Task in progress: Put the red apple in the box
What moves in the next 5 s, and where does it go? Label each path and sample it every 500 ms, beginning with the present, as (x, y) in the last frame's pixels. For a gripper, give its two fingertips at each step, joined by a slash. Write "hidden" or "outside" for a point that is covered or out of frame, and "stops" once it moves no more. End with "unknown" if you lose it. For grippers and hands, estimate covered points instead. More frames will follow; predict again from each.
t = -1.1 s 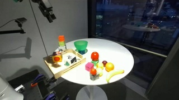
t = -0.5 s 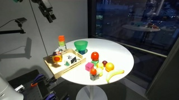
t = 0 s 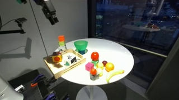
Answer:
gripper: (57, 23)/(54, 25) (64, 28)/(60, 28) (72, 33)/(66, 33) (81, 37)/(73, 36) (85, 41)/(77, 39) (86, 41)/(78, 39) (86, 43)/(78, 41) (91, 47)/(81, 44) (95, 49)/(86, 47) (97, 52)/(88, 50) (99, 55)/(90, 52)

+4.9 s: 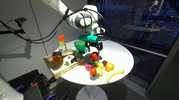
red apple: (95, 56) (95, 56) (96, 56) (96, 55) (93, 54) (87, 53) (81, 55) (78, 57) (79, 58) stops
gripper: (98, 54)/(90, 52) (100, 56)/(91, 54) (98, 57)/(92, 55) (99, 56)/(92, 55) (97, 54)/(90, 53) (90, 53)/(83, 51) (83, 55)/(77, 54) (80, 56)/(71, 54) (79, 56)/(70, 54) (76, 55)/(68, 52) (73, 49)/(65, 46)

